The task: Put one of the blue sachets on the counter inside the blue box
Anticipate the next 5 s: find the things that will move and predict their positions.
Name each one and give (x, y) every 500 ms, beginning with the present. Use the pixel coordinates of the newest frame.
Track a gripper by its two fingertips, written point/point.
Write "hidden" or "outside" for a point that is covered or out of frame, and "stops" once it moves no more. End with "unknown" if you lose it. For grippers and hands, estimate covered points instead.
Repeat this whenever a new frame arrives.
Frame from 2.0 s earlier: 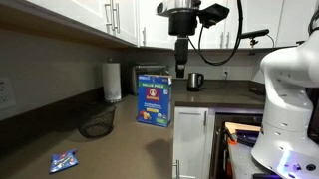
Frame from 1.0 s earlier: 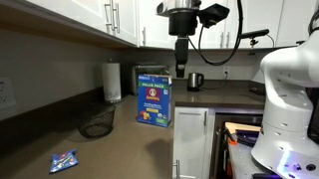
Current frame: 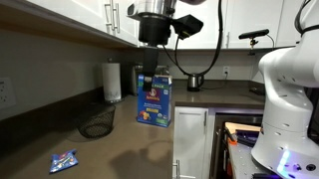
gripper: (149, 83)/(147, 91) (121, 101)/(113, 112) (108, 142)/(100, 167) (93, 164)/outside outside outside outside outside outside outside outside

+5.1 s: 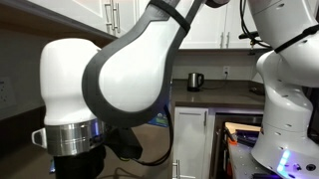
blue sachet: hidden hidden hidden hidden (129, 142) (131, 82) (138, 61) (147, 52) (155, 48) (158, 51) (155, 54)
gripper: outside outside outside outside (130, 138)/(130, 142) (132, 78)/(131, 80) (140, 59)/(139, 61) (149, 49)/(148, 50) (158, 51)/(158, 51) (161, 52)/(160, 53) (157, 55)/(156, 56)

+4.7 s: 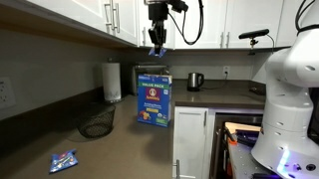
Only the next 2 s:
blue sachet: (158, 52) (153, 56) (152, 62) (152, 68) hidden
gripper: (159, 54)/(158, 54) (155, 58)/(154, 58) (154, 64)/(153, 65) (153, 69)/(152, 70) (156, 72)/(153, 74)

